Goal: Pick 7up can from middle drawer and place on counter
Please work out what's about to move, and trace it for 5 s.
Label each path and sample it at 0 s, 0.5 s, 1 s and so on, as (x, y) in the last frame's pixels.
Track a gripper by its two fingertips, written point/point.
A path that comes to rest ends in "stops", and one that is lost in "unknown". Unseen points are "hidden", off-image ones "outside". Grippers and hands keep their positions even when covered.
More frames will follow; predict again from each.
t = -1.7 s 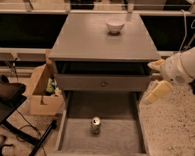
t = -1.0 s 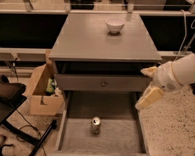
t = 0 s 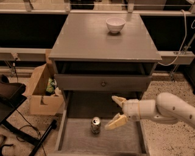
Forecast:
robot gripper with yellow fingers: (105, 128)/(112, 97) (96, 131)/(102, 100) (90, 132)/(96, 102) (88, 133)/(92, 104) (86, 133)/(91, 107) (85, 132)/(90, 112) (86, 129)/(89, 116) (86, 128)/(89, 117) (86, 129)/(89, 116) (87, 136)/(92, 112) (87, 136)/(92, 113)

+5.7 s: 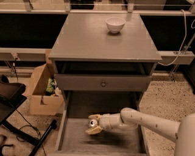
7up can: (94, 127) (87, 122) (80, 113) (76, 83) (74, 57) (72, 39) stops
robot gripper with yellow fingers: (86, 132)/(89, 117) (78, 124)/(81, 113) (69, 114)/(73, 105) (64, 81)/(68, 73) (61, 52)/(65, 46) (59, 32)/(63, 28) (60, 31)/(64, 28) (63, 32)/(66, 29) (64, 33)/(67, 29) (62, 34)/(67, 29) (57, 37)/(68, 29)

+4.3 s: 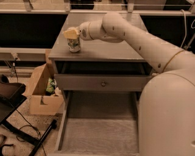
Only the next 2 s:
robot gripper with yellow fingers: (63, 33)/(67, 29) (59, 36)/(67, 29) (62, 30)/(71, 23) (71, 18)/(79, 13) (83, 4)/(91, 2)

